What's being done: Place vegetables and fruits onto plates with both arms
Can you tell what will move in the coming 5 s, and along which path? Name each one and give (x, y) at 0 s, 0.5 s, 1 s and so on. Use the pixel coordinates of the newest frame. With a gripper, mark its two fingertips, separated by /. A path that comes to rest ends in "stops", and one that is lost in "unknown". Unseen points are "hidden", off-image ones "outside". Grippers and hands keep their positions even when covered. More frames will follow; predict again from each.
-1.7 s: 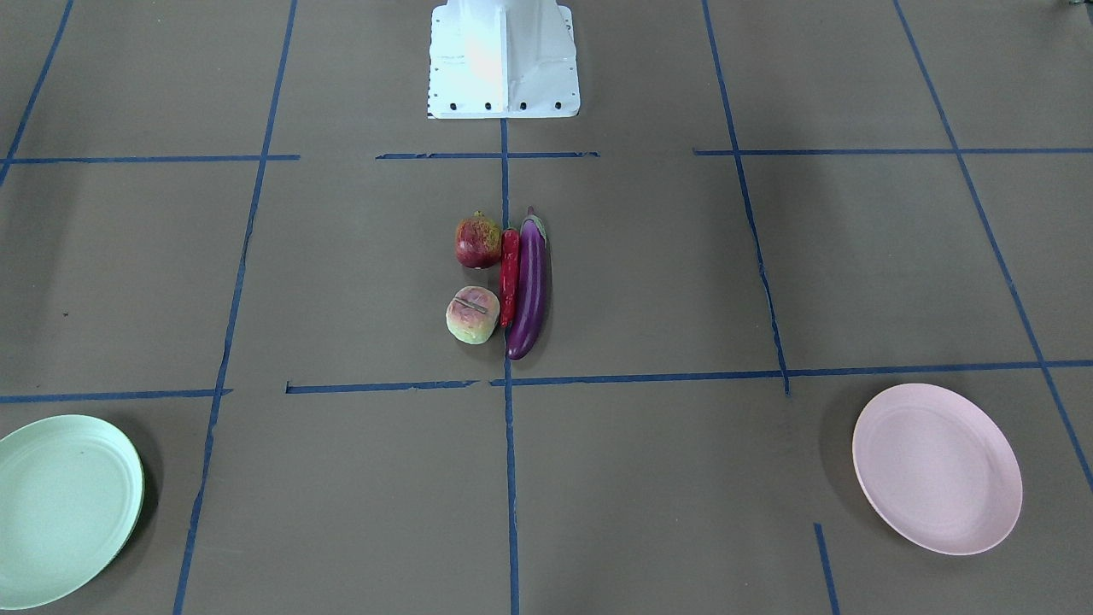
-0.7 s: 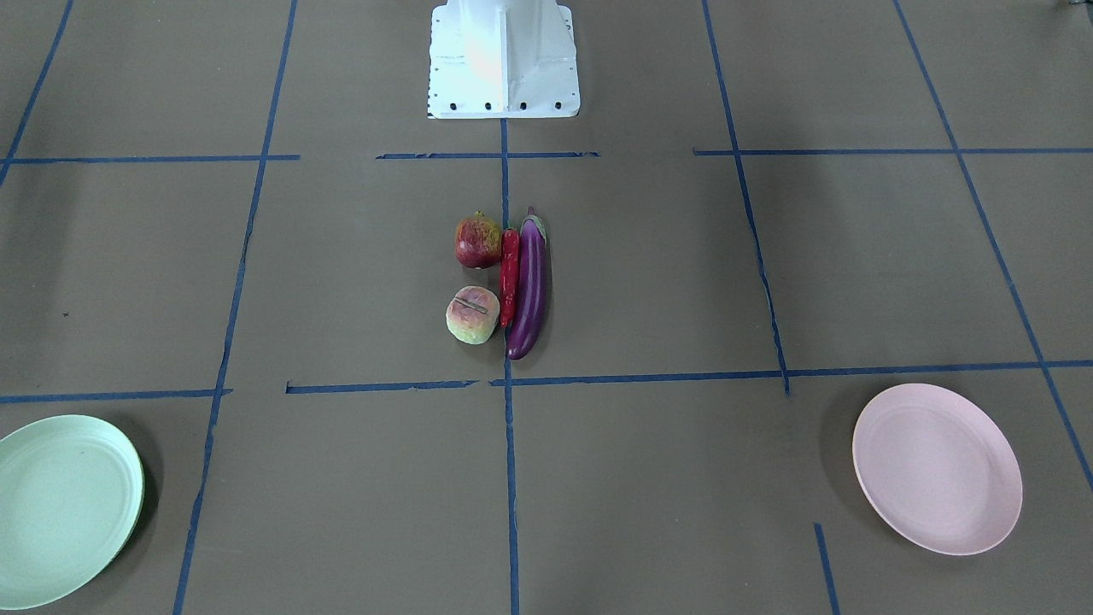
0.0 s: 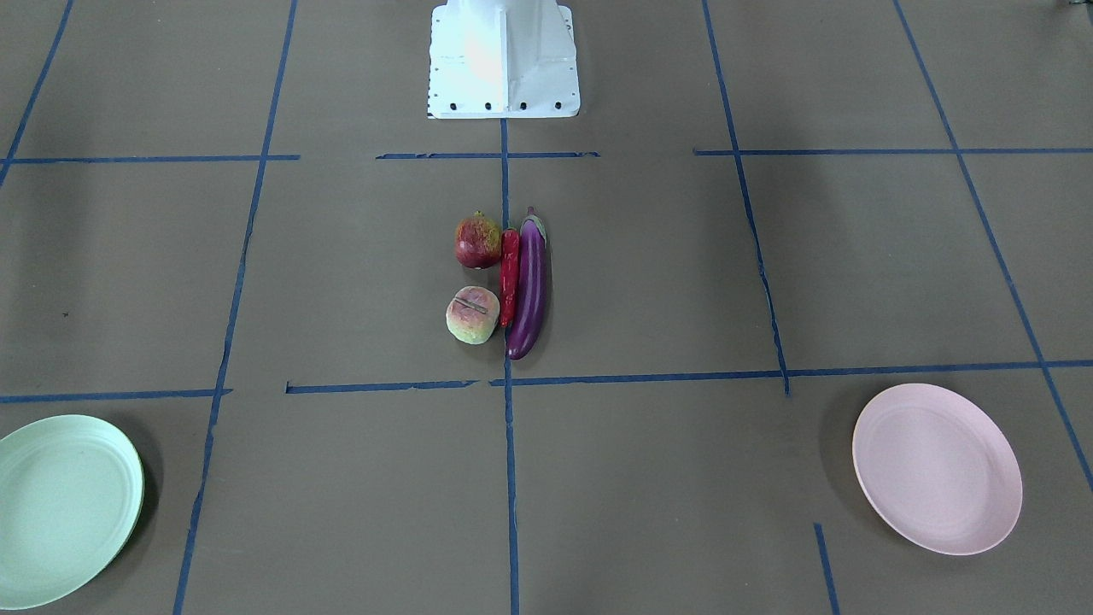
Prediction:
red pomegranate: (478, 241) (478, 241) (478, 241) (478, 241) (478, 241) (478, 241) (477, 241) (411, 252) (282, 273) (154, 295) (64, 395)
robot's left gripper: outside outside outside outside outside outside outside outside outside/(1089, 187) (1034, 250)/(975, 223) (823, 264)/(765, 237)
robot's right gripper: outside (71, 246)/outside (320, 241)/(254, 245) (461, 225)/(398, 223) (506, 238)/(446, 233) (508, 241)/(450, 236) (506, 242)/(449, 238) (497, 241)/(453, 237) (396, 208)/(344, 201) (183, 297)/(115, 294) (21, 436)/outside

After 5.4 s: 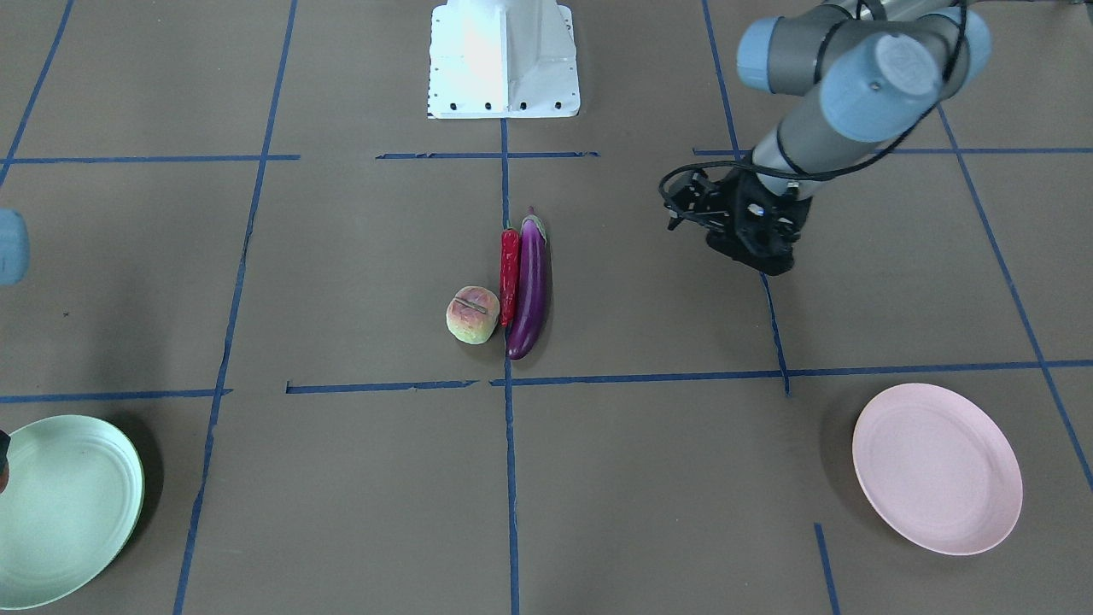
red pomegranate: (0, 468) (14, 465) (28, 461) stops
purple eggplant: (529, 285) (529, 285) (529, 285) (534, 290) (544, 301) (699, 353) (858, 409) (995, 460) (987, 460) (973, 458) (967, 457)
robot's left gripper: (698, 255)/(639, 227) (602, 270)/(546, 248) (565, 273)/(514, 257) (549, 268)/(521, 259) (549, 272)/(533, 267) (687, 310)/(670, 309) (931, 395)/(913, 398) (985, 414)/(958, 420) (989, 417)/(942, 426) (995, 413)/(932, 425) (994, 413)/(931, 425)
robot's right gripper: (3, 470)/outside (38, 464)/outside (52, 461)/outside (51, 460)/outside (52, 461)/outside (149, 429)/(72, 429) (348, 330)/(284, 324) (420, 290)/(357, 286) (462, 307)/(404, 293) (495, 317)/(444, 293) (496, 310)/(443, 289)

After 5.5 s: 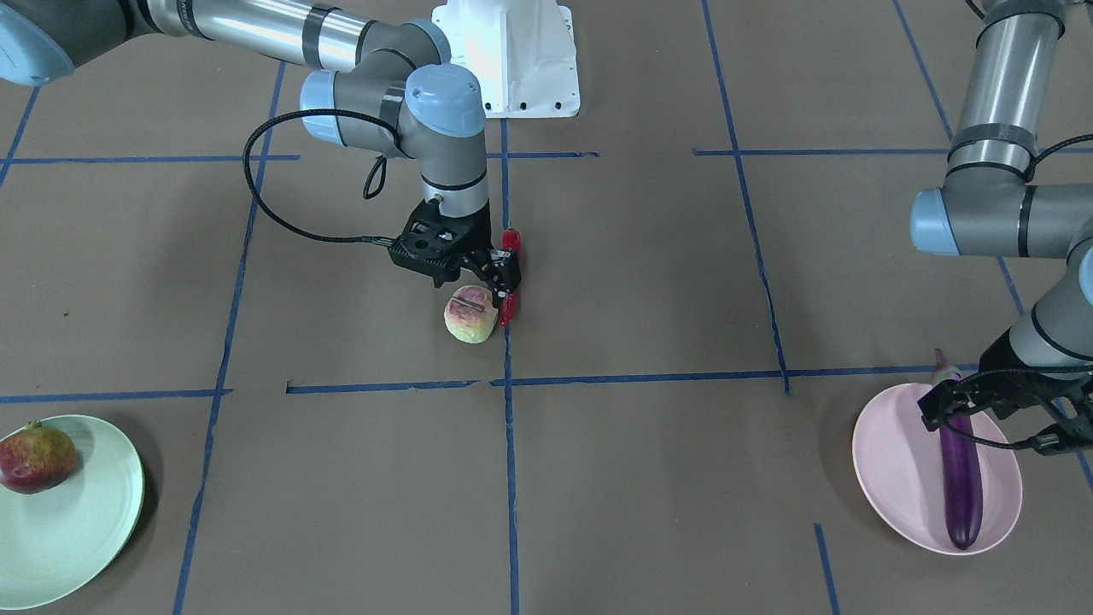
pink-green peach: (470, 314) (467, 314) (465, 313) (434, 328) (271, 412) (108, 496) (45, 530) (38, 535) stops
red chili pepper: (509, 275) (509, 275) (509, 275) (509, 275) (509, 275) (509, 275) (509, 276) (510, 276) (574, 309) (670, 359) (766, 408)
robot's left gripper: (994, 413)/(930, 425) (995, 411)/(931, 422) (996, 410)/(931, 420) (951, 394)/(890, 405) (735, 335)/(676, 330) (617, 307)/(559, 292) (558, 303)/(500, 290) (536, 294)/(490, 285) (521, 290)/(504, 287) (569, 322)/(552, 322) (790, 422)/(771, 423)
robot's right gripper: (499, 305)/(445, 286) (500, 311)/(445, 294) (495, 315)/(443, 298) (475, 328)/(434, 316) (336, 413)/(286, 401) (135, 502)/(77, 487) (69, 531)/(11, 516) (78, 532)/outside (83, 533)/(3, 513) (108, 525)/(27, 508) (111, 439)/(39, 429)

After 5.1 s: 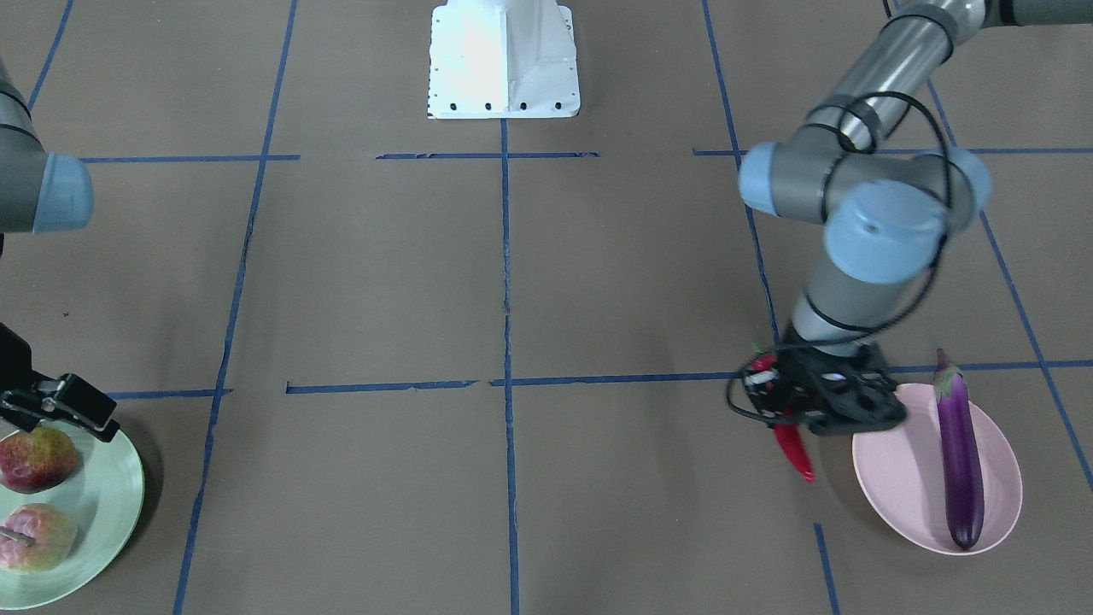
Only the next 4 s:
red chili pepper: (781, 415) (851, 441) (900, 460) stops
robot's left gripper: (826, 435)/(807, 436) (935, 459)/(916, 460) (956, 455)/(902, 454) (1082, 405)/(1021, 396) outside outside outside outside outside
robot's right gripper: (109, 424)/(37, 416) (104, 393)/(34, 387) (86, 382)/(18, 376) outside outside outside outside outside outside

